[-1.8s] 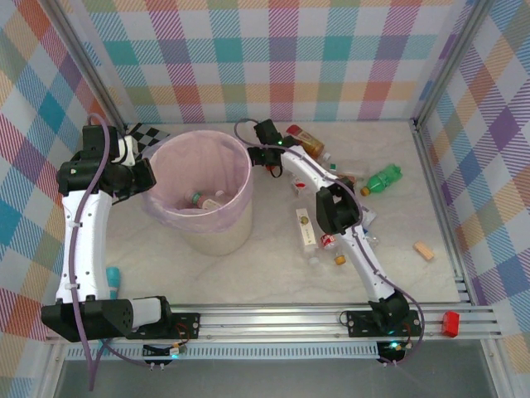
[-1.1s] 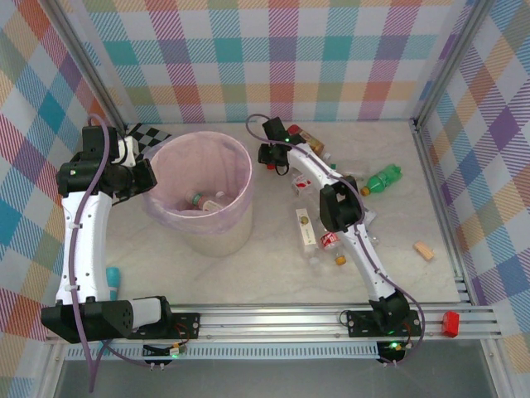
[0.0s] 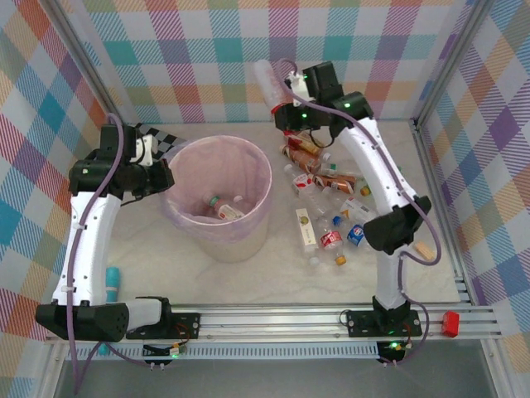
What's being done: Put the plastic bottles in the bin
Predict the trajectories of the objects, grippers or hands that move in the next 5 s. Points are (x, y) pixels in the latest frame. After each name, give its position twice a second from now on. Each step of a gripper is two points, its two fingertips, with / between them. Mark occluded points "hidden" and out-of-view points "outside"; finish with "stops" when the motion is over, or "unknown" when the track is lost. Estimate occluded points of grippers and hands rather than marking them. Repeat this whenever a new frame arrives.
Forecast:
white bin with pink liner: (220, 196) (240, 191) (247, 188) (247, 187) (248, 187) (249, 186) (247, 186) (239, 185) (232, 184) stops
clear bottle with red cap: (274, 96) (263, 118) (246, 153) (243, 181) (238, 197) (237, 197) (234, 197) (226, 197) (218, 197) stops
robot's left gripper: (170, 180)/(171, 180) (197, 168)/(198, 168) (202, 164)/(203, 164) (204, 163)/(205, 162) (204, 163)/(205, 162) (204, 162)/(205, 162) (201, 161)/(202, 161) (181, 163)/(181, 163) stops
robot's right gripper: (279, 120)/(286, 119) (289, 138)/(296, 136) (257, 182)/(264, 178) (255, 191)/(269, 184) (247, 194)/(272, 181) (248, 172)/(272, 155) (307, 132)/(337, 124) (298, 140)/(321, 134) (300, 139)/(323, 133) (299, 157)/(320, 154) (300, 151)/(316, 151)

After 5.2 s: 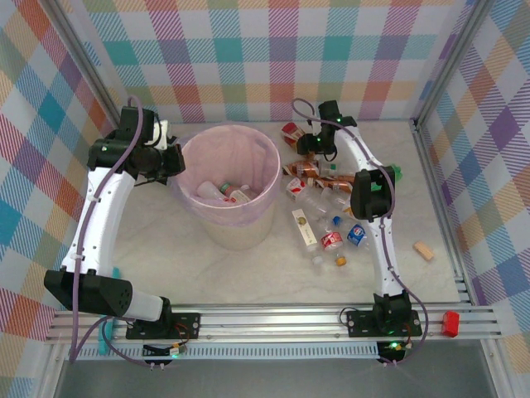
white bin with pink liner: (229, 184) (229, 184) (233, 183) (237, 183) (238, 182) stops
clear bottle with red cap: (215, 197) (215, 197) (219, 195) (223, 194) (226, 195) (229, 195) stops
red and gold bottle: (301, 142) (303, 132) (294, 124) (285, 117) (268, 138) (248, 166) (237, 183) (243, 182) stops
robot's left gripper: (180, 166)/(181, 166) (180, 166)/(181, 166) (182, 166)/(183, 165) (191, 161)/(191, 161) (193, 160)/(194, 160) (196, 159)/(197, 159) stops
robot's right gripper: (301, 151)/(315, 151) (306, 141)/(321, 141) (321, 119)/(337, 118) (302, 128)/(318, 125) (261, 156)/(276, 147) (250, 179)/(263, 170) (243, 196)/(258, 187) (234, 189)/(257, 175) (259, 157)/(289, 143) (358, 162)/(387, 173) (369, 171)/(389, 186)

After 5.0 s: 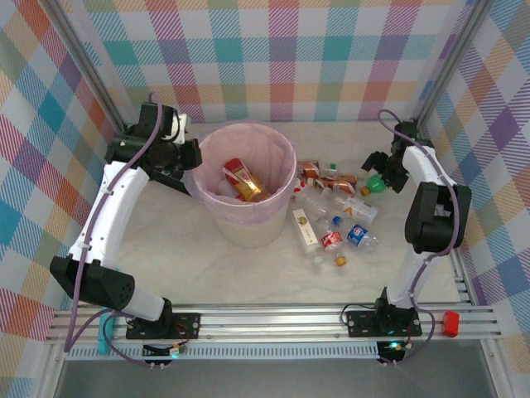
green bottle: (383, 179) (383, 179) (387, 180) (391, 172) (384, 160) (336, 145) (282, 134) (250, 153) (230, 174) (223, 182) (223, 182)
robot's right gripper: (369, 171)/(389, 186) (371, 176)/(388, 190) (376, 182)/(388, 192) (378, 177)/(391, 187) (380, 164)/(395, 172) (345, 140)/(361, 144) (271, 143)/(286, 142) (227, 173)/(243, 169) (224, 185)/(244, 178) (226, 174)/(252, 163) (251, 160)/(281, 145)

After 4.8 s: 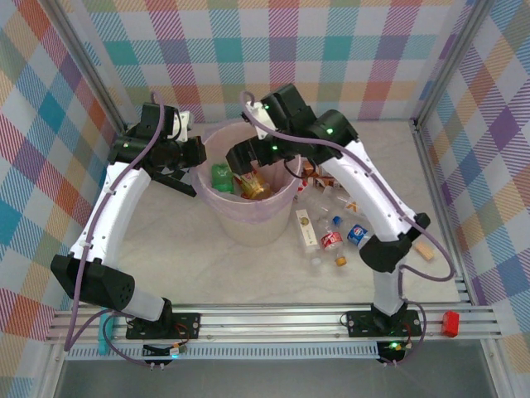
clear square bottle with white and orange label: (355, 204) (355, 204) (355, 204) (355, 204) (354, 204) (355, 197) (346, 169) (291, 151) (256, 164) (248, 177) (243, 182)
robot's right gripper: (233, 162)/(261, 148) (294, 166)/(324, 152) (350, 206)/(376, 193) (349, 209)/(372, 197) (343, 211)/(363, 201) (347, 204)/(362, 196) (345, 169)/(361, 161) (286, 150)/(299, 137) (240, 168)/(252, 157) (242, 182)/(260, 170) (234, 186)/(257, 170)

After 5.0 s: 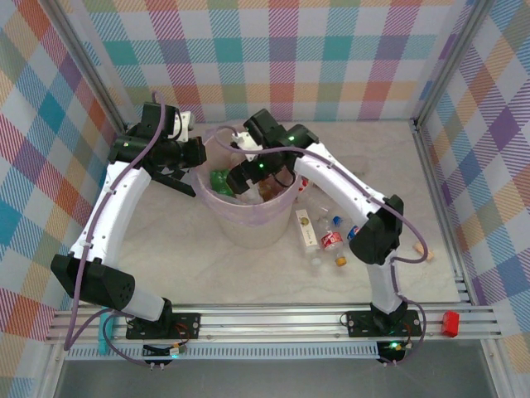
Pepsi bottle with blue cap: (357, 234) (357, 234) (357, 234) (357, 234) (358, 234) (361, 229) (361, 211) (355, 169) (289, 157) (263, 164) (265, 174)
robot's right gripper: (234, 186)/(257, 170) (256, 165)/(282, 143) (330, 185)/(360, 170) (352, 232)/(376, 223) (350, 242)/(372, 235) (353, 238)/(369, 234) (356, 218)/(371, 216) (346, 177)/(360, 175) (278, 157)/(290, 151) (258, 181)/(270, 174) (255, 189)/(277, 177)

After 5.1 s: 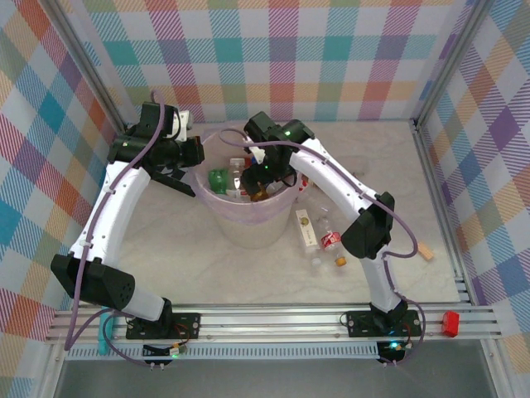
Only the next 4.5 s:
cola bottle with orange cap: (331, 240) (331, 240) (331, 240) (331, 240) (331, 240) (336, 238) (339, 226) (341, 208) (340, 160) (281, 144)
robot's right gripper: (253, 189)/(277, 175) (247, 175)/(274, 160) (279, 157)/(308, 144) (318, 188)/(346, 184) (324, 235)/(348, 235) (325, 245)/(346, 247) (329, 245)/(345, 247) (331, 218)/(348, 220) (329, 171)/(346, 172) (269, 152)/(286, 148)

